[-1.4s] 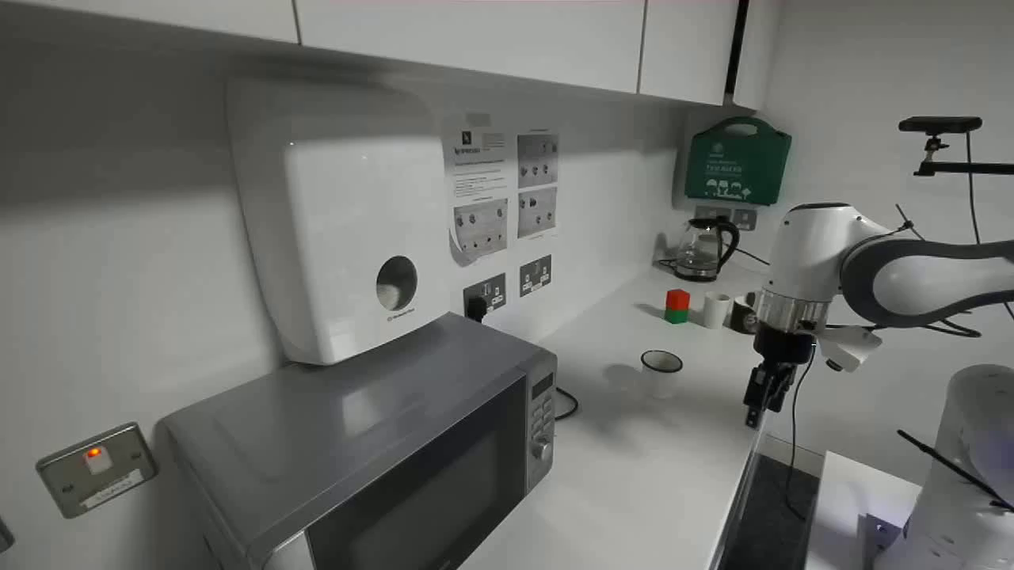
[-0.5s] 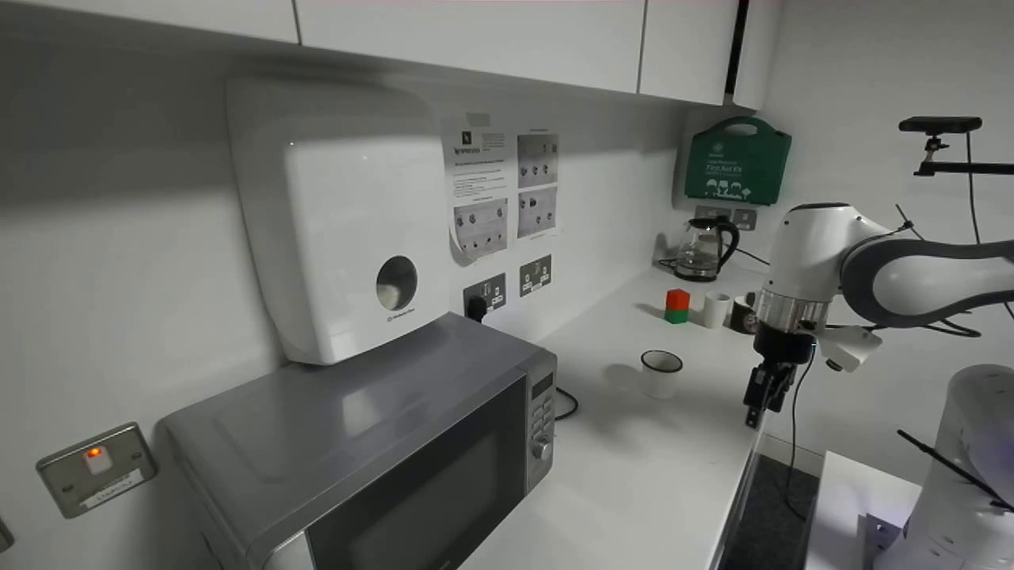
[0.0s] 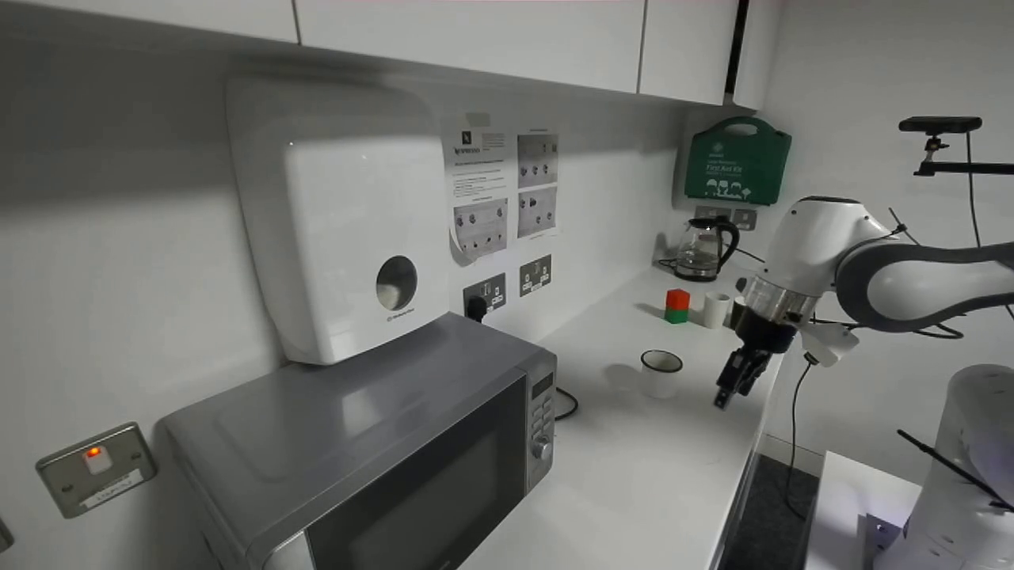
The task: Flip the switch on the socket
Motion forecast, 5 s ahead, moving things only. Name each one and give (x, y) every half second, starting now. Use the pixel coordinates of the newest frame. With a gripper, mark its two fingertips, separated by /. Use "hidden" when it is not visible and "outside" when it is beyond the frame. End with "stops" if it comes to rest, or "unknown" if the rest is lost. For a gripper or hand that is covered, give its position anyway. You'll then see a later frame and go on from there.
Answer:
gripper: (738, 392)/(717, 406) (690, 373)/(670, 386) (654, 352)/(633, 364) (635, 328)/(613, 339) (617, 311)/(593, 319) (604, 303)/(580, 309) (598, 295)/(574, 299) (593, 298)/(575, 302) (593, 299)/(575, 302) (593, 299)/(575, 302) (583, 308)/(579, 308)

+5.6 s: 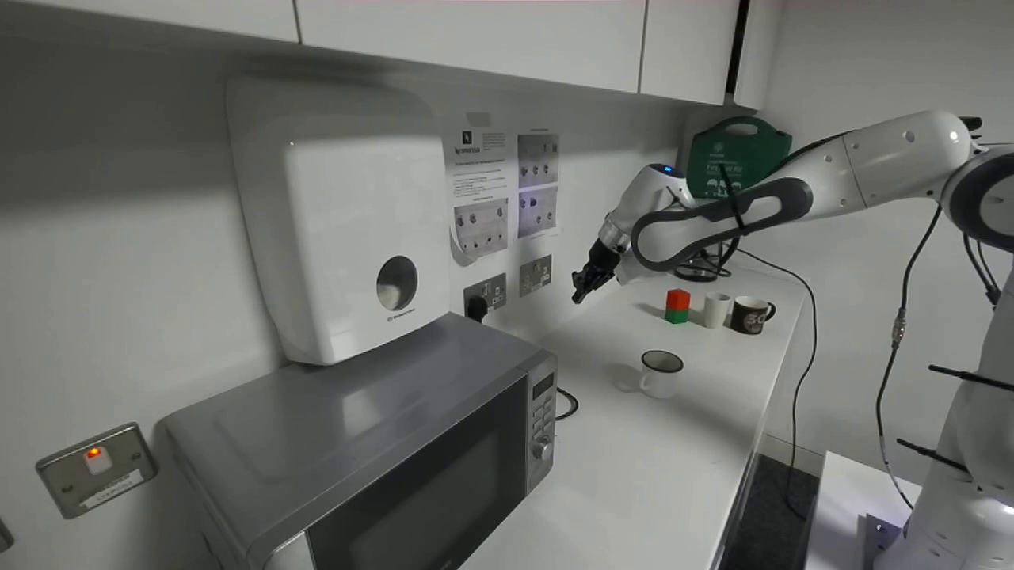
gripper: (574, 300)/(574, 300) (563, 287)/(562, 287) (552, 277)/(552, 277) (549, 275)/(549, 275) (549, 273)/(549, 273) (544, 270)/(544, 270) stops

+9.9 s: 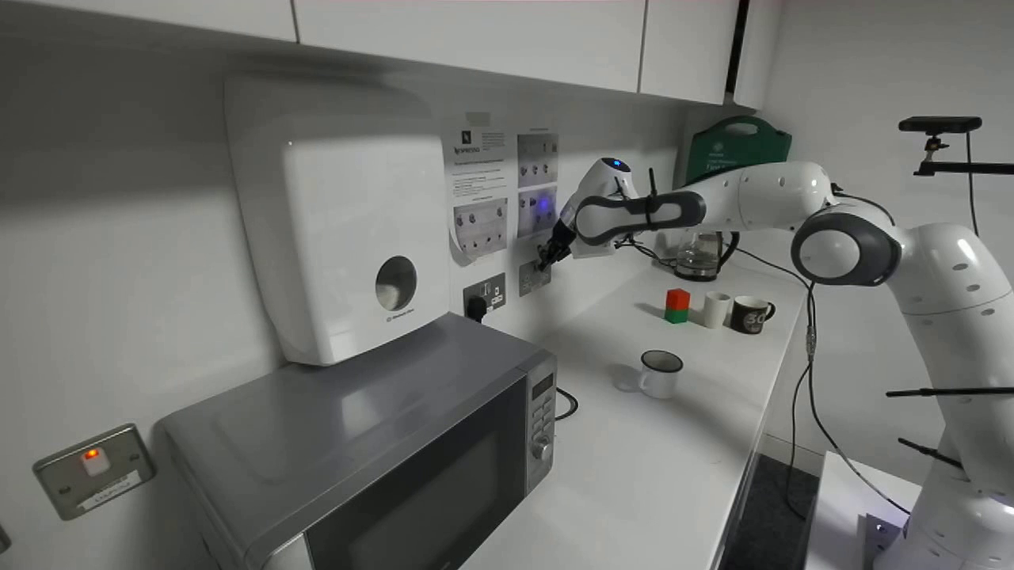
gripper: (541, 270)/(541, 270) (541, 270)/(541, 270) (540, 282)/(540, 282) (540, 285)/(540, 285) (553, 284)/(553, 284) (585, 287)/(584, 287) (627, 286)/(627, 286) (677, 293)/(677, 293) (709, 300)/(709, 300) (722, 304)/(722, 304) (728, 302)/(721, 305)

